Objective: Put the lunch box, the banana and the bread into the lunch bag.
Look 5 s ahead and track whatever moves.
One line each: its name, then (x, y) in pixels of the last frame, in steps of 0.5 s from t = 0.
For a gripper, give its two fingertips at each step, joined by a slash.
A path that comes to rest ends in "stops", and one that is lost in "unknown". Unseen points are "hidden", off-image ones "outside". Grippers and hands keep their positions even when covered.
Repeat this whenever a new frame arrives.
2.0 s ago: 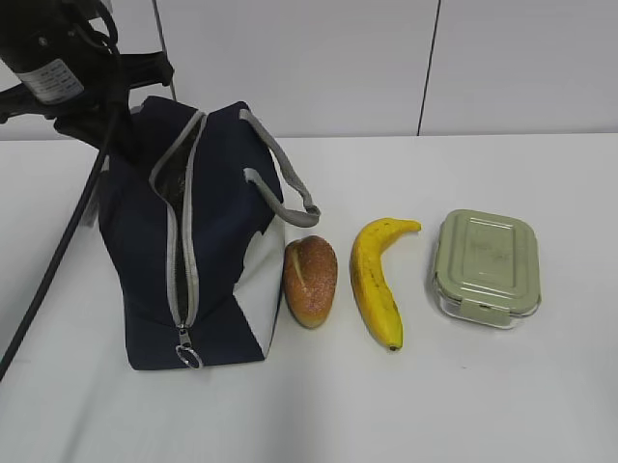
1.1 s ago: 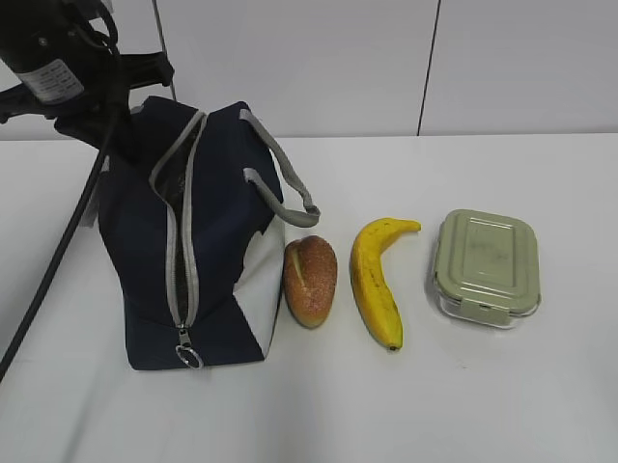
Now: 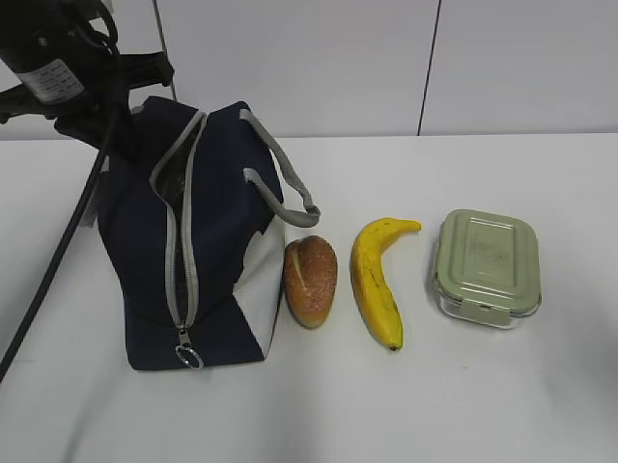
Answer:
green-lidded lunch box: (486, 268) (486, 268) (486, 268) (486, 268) (486, 268) (486, 268) (486, 268) (484, 268) (483, 268) (480, 258) (475, 243)
robot's right gripper: outside (525, 260)/(564, 258) (529, 235)/(560, 246) (538, 236)/(564, 252) (533, 239)/(559, 257) (514, 246)/(548, 275) (503, 249)/(532, 278) (504, 246)/(529, 272) (501, 247)/(528, 276) (495, 251)/(519, 282) (495, 252)/(511, 275)

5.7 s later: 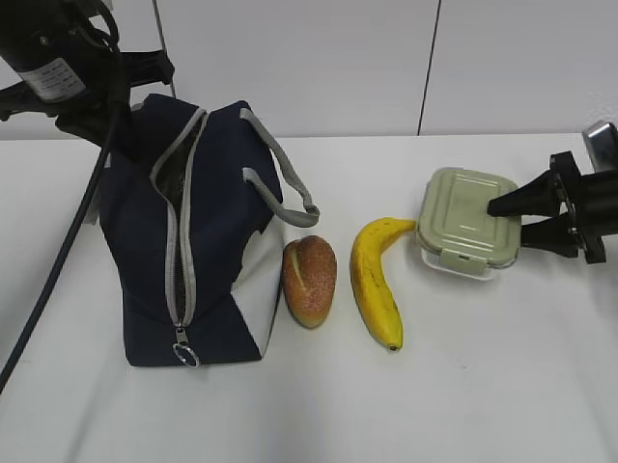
green-lidded lunch box: (468, 223) (400, 164) (325, 105) (285, 102) (267, 136) (249, 170) (226, 199) (214, 219) (211, 235) (208, 245) (204, 248)
brown bread roll: (310, 281) (310, 281) (311, 281) (314, 281) (320, 281) (325, 282) (328, 281) (328, 281) (328, 281) (327, 281) (322, 281)
robot's left gripper: (137, 154)/(137, 154) (138, 154)/(139, 154) (150, 152)/(150, 152) (151, 151)/(152, 151) (152, 150)/(152, 150) (153, 149)/(153, 149) (153, 148)/(153, 148) (154, 148)/(154, 148) (155, 148)/(155, 148) (155, 148)/(155, 148) (151, 152)/(151, 152)
robot's right gripper: (491, 207)/(503, 231) (448, 131)/(457, 159) (350, 42)/(366, 76) (291, 58)/(314, 91) (251, 96)/(278, 125) (266, 140)/(294, 163) (234, 181)/(263, 202) (225, 200)/(253, 219) (225, 211)/(253, 231) (209, 196)/(246, 225) (182, 128)/(222, 158)

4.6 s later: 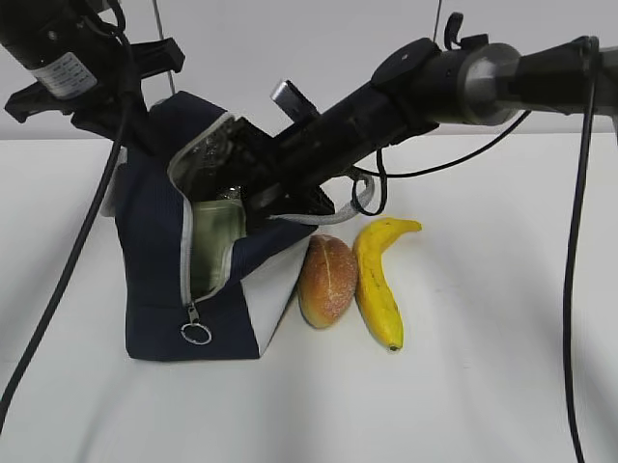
yellow banana: (380, 280) (377, 280) (379, 280) (378, 280) (377, 280) (377, 280) (377, 280) (377, 280) (377, 280) (379, 281) (392, 273)
robot's left gripper: (154, 149)/(154, 149) (151, 153)/(151, 153) (148, 155)/(148, 155) (143, 159)/(143, 159) stops
robot's right gripper: (205, 190)/(242, 220) (182, 122)/(221, 152) (223, 128)/(265, 147) (268, 57)/(316, 73) (371, 100)/(418, 100) (406, 235)/(452, 230) (371, 241)/(415, 241) (365, 282)/(407, 282) (358, 277)/(396, 273) (352, 300)/(389, 297) (367, 297)/(391, 294)

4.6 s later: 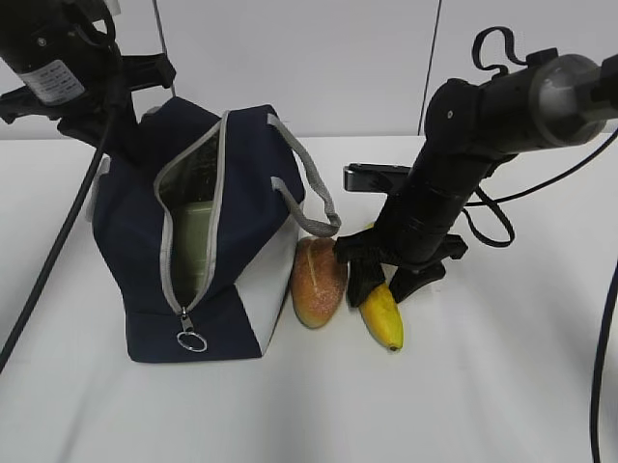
yellow banana: (380, 282) (393, 271) (373, 176) (298, 120) (237, 152) (188, 198) (188, 234) (192, 214) (193, 211) (192, 233) (192, 235)
robot's right gripper: (352, 300)/(388, 297) (376, 290)/(400, 286) (415, 168)/(442, 161) (269, 128)/(291, 135) (217, 146)/(241, 153) (171, 204)/(198, 210) (172, 239)/(197, 245) (176, 210)/(203, 220) (177, 190)/(208, 207) (175, 174)/(224, 200) (193, 158)/(245, 181)

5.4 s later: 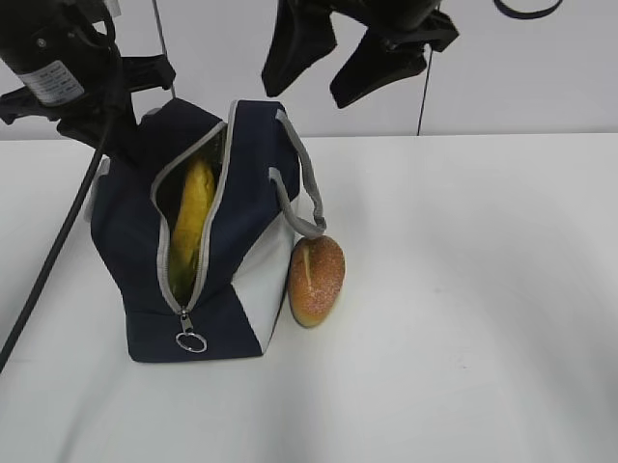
brown bread roll: (317, 281) (317, 281) (317, 281) (317, 281) (316, 281) (309, 278) (338, 231) (297, 195) (255, 158) (223, 144) (216, 172)
robot's right gripper: (280, 85)/(337, 97) (352, 224)/(407, 226) (363, 286)/(414, 285) (328, 289)/(383, 299) (298, 265)/(346, 276) (293, 275)/(326, 284) (342, 222)/(370, 228) (407, 167)/(435, 174) (273, 73)/(296, 100) (223, 130)/(244, 156) (208, 157)/(233, 186)

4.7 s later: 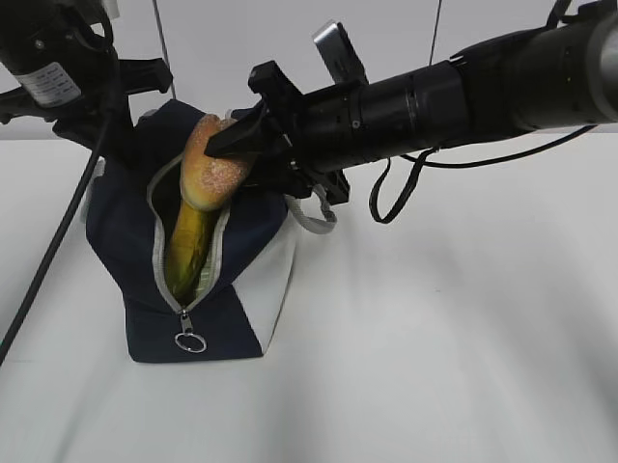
navy lunch bag: (194, 232) (196, 233) (195, 232) (194, 231) (194, 231) (194, 231) (194, 231) (194, 231) (194, 231) (200, 231) (239, 225)
yellow banana: (189, 232) (190, 230) (191, 227) (190, 227) (189, 225) (189, 225) (189, 225) (189, 225) (188, 226) (195, 225) (238, 222)
brown bread roll: (217, 162) (216, 188) (220, 231) (215, 231) (215, 231) (215, 231) (215, 232) (214, 232) (213, 232) (214, 232) hidden
robot's left gripper: (136, 163)/(136, 163) (136, 163)/(136, 163) (136, 163)/(136, 163) (136, 163)/(136, 163) (136, 163)/(136, 163) (136, 163)/(136, 163) (136, 163)/(136, 163) (137, 163)/(137, 163) (136, 163)/(136, 163) (139, 163)/(139, 163) (167, 157)/(167, 157)
robot's right gripper: (214, 147)/(235, 173) (202, 150)/(239, 192) (197, 135)/(231, 177) (198, 72)/(225, 122) (256, 95)/(283, 125) (283, 134)/(316, 149) (258, 169)/(292, 182) (237, 148)/(272, 164) (247, 152)/(278, 164) (257, 158)/(275, 164) (271, 147)/(272, 147)

